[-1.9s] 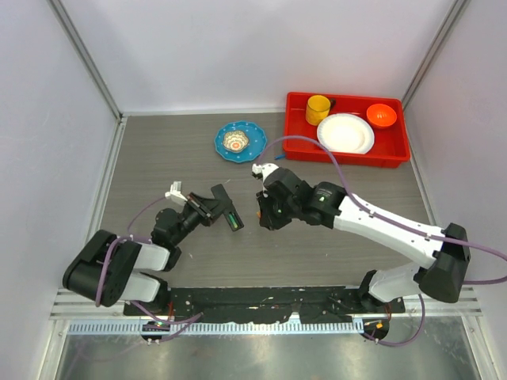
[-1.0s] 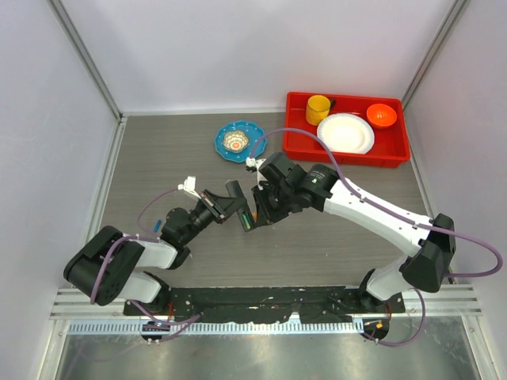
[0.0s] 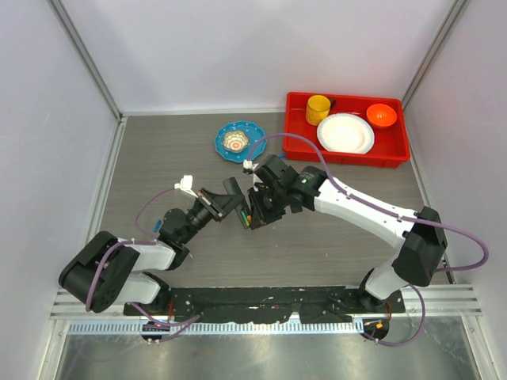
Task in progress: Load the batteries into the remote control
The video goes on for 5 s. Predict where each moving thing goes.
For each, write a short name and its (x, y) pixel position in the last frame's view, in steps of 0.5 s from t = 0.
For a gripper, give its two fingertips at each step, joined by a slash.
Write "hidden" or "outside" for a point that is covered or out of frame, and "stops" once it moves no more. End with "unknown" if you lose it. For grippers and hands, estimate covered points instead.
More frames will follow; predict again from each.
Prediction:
black remote control: (238, 203) (238, 204) (238, 204) (238, 202) (239, 202) (240, 203) (241, 203) (244, 204) (245, 202) (252, 203) (255, 205)
orange-red battery: (250, 218) (250, 218) (250, 216) (250, 215) (250, 215) (252, 217) (254, 218) (256, 218) (257, 216) (261, 217) (263, 220)
robot's left gripper: (243, 196)/(243, 196) (244, 198)/(244, 197) (243, 197)/(243, 197) (243, 196)/(243, 195) (243, 196)/(243, 195) (243, 196)/(244, 196) (244, 197)/(245, 196) (247, 198)/(247, 197) (248, 196)/(248, 196) (256, 197)/(256, 196) (260, 198)/(260, 197)
robot's right gripper: (253, 226)/(256, 225) (253, 226)/(256, 225) (253, 223)/(256, 222) (252, 219)/(255, 218) (253, 219)/(256, 218) (252, 218)/(259, 216) (251, 217)/(261, 214) (250, 213)/(260, 210) (260, 198)/(269, 195) (263, 196)/(278, 196) (263, 210)/(271, 210)

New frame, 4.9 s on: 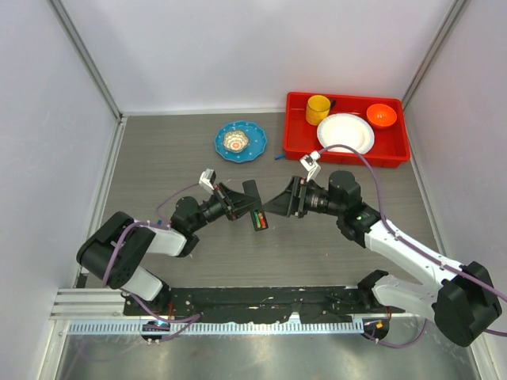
robot's right gripper: (263, 207)/(271, 206) (264, 219)/(273, 217) (262, 221)/(271, 220) (261, 220)/(268, 218) (261, 225)/(268, 223) (259, 224)/(266, 223) (258, 223)/(265, 222) (257, 219)/(263, 219) stops

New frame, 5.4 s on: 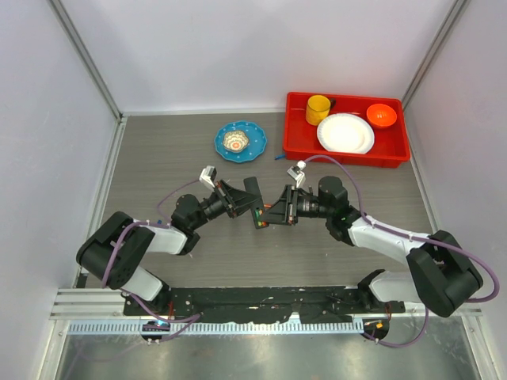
black remote control: (256, 203) (256, 204) (256, 205) (256, 205) (256, 206) (251, 201) (233, 197) (230, 207) stops
orange-red battery: (263, 218) (263, 219) (263, 220) (263, 221) (263, 221) (259, 216) (242, 210) (238, 221) stops
robot's left gripper: (261, 197)/(261, 196) (260, 197)/(260, 196) (260, 199)/(260, 198) (260, 199)/(260, 199) (261, 200)/(260, 199) (254, 194)/(254, 192) (236, 191)/(236, 190) (233, 200)/(233, 199) stops
robot's right gripper: (259, 217)/(261, 218) (258, 216)/(260, 218) (257, 213)/(261, 216) (255, 216)/(259, 218) (255, 217)/(257, 218) (256, 211)/(265, 213) (294, 199)/(313, 199) (290, 198)/(308, 195) (289, 204)/(305, 201) (289, 206)/(303, 203) (290, 206)/(301, 203)

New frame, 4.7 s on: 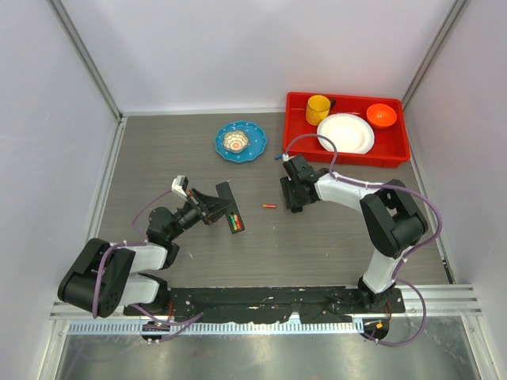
black remote control: (230, 207) (230, 207) (234, 201) (253, 200) (253, 201) stops
orange-red battery: (238, 222) (238, 222) (243, 215) (262, 212) (263, 214) hidden hidden hidden hidden hidden hidden
black battery cover: (295, 204) (295, 204) (299, 190) (274, 209) hidden hidden hidden hidden hidden hidden hidden
robot's left gripper: (234, 201)/(233, 200) (234, 201)/(233, 200) (238, 195)/(238, 194) (256, 192)/(256, 191) (256, 194)/(257, 193) (259, 199)/(260, 198) stops
robot's right gripper: (289, 206)/(302, 203) (290, 206)/(301, 203) (293, 188)/(304, 186) (271, 210)/(282, 204) (266, 216)/(278, 210) (262, 220)/(273, 214) stops

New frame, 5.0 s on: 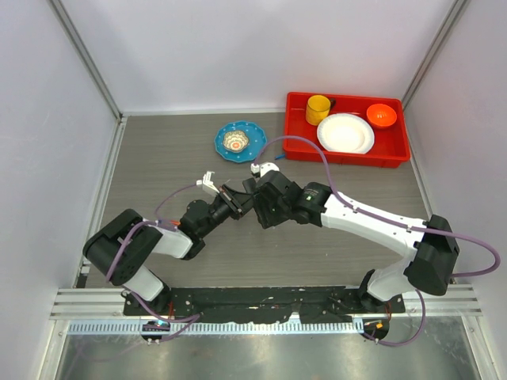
black remote control: (257, 203) (257, 204) (258, 205) (258, 205) (259, 206) (259, 207) (260, 207) (262, 204) (267, 198) (238, 186) (219, 193)
black battery cover: hidden (264, 219) (264, 220) (265, 220) (265, 221) (265, 221) (267, 221) (269, 219) (273, 213) (240, 200) (215, 205)
robot's left gripper: (262, 197)/(262, 196) (262, 198)/(262, 197) (263, 198)/(263, 198) (263, 199)/(263, 198) (264, 200)/(264, 200) (264, 201)/(265, 200) (265, 201)/(266, 200) (268, 203)/(269, 202) (271, 192)/(272, 192) (225, 176)/(227, 176) (209, 188)/(211, 189)
robot's right gripper: (261, 219)/(273, 214) (262, 220)/(273, 215) (263, 220)/(274, 215) (263, 221)/(274, 216) (264, 221)/(274, 216) (264, 221)/(275, 216) (265, 220)/(276, 216) (264, 220)/(278, 214) (268, 212)/(289, 201) (295, 196)/(317, 195) (288, 201)/(312, 200)

